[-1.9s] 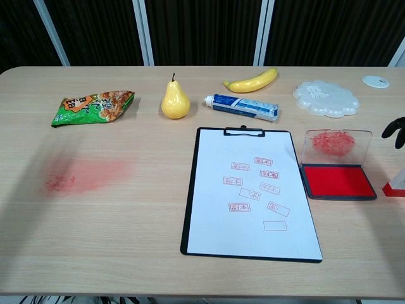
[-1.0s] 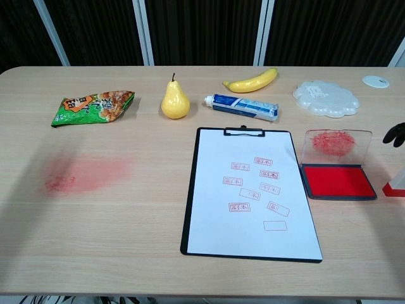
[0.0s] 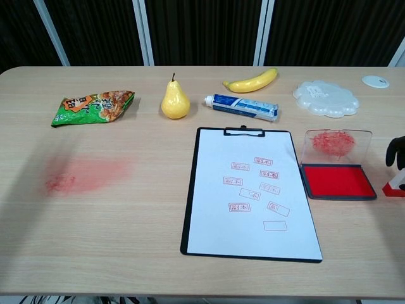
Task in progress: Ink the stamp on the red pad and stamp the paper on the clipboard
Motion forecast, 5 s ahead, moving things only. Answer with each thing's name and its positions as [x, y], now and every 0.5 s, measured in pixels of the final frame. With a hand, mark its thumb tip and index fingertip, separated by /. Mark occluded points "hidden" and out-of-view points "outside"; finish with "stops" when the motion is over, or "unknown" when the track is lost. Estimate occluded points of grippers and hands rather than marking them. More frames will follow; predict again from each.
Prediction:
white and red stamp: [399, 184] [399, 184] [399, 184] [399, 184] [397, 181] [364, 161] [328, 168] [320, 170] [324, 168] [327, 161] [341, 165]
red ink pad with clear lid: [337, 167] [337, 167] [337, 167] [337, 167] [337, 167] [337, 167] [337, 167] [338, 167] [342, 166] [344, 165] [346, 166]
right robot hand: [401, 187]/[389, 164] [401, 185]/[392, 169] [401, 184]/[396, 172] [401, 183]/[396, 172] [396, 180]/[393, 169] [363, 160]/[361, 149] [325, 167]/[323, 156] [317, 170]/[315, 159] [320, 168]/[318, 157] [322, 160]/[320, 150] [335, 167]/[333, 156]

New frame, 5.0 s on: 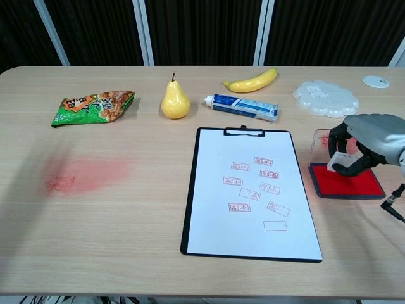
white and red stamp: [341, 165] [343, 166] [345, 163] [352, 170] [351, 171] [317, 152] [251, 160] [240, 201] [239, 217] stops
right robot hand: [335, 167]/[333, 156] [336, 167]/[334, 156] [339, 164]/[337, 153] [346, 172]/[344, 161] [345, 172]/[343, 161] [312, 152]/[310, 141] [244, 160]/[242, 148] [233, 204]/[229, 191] [232, 220]/[228, 207] [232, 224]/[228, 211] [232, 225]/[228, 212]

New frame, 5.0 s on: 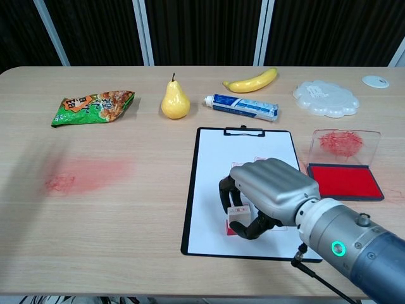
white and red stamp: [239, 220] [239, 221] [239, 221] [239, 221] [240, 222] [240, 210] [246, 184] [294, 160] [361, 167] [402, 173] hidden
right robot hand: [232, 225]/[228, 212] [232, 225]/[228, 213] [232, 227]/[228, 214] [232, 228]/[228, 214] [233, 229]/[229, 216] [233, 217]/[229, 203] [239, 191]/[236, 177] [287, 167]/[283, 154] [351, 172]/[348, 160] [401, 176]/[399, 164] outside

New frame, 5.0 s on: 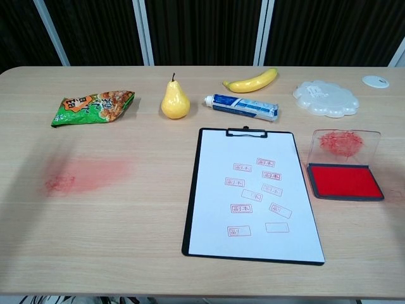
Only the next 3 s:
white and red stamp: hidden [404, 186] [404, 191] [404, 193] [404, 195] stops
right robot hand: outside [404, 184]/[404, 173] outside outside outside outside [404, 190]/[400, 160]

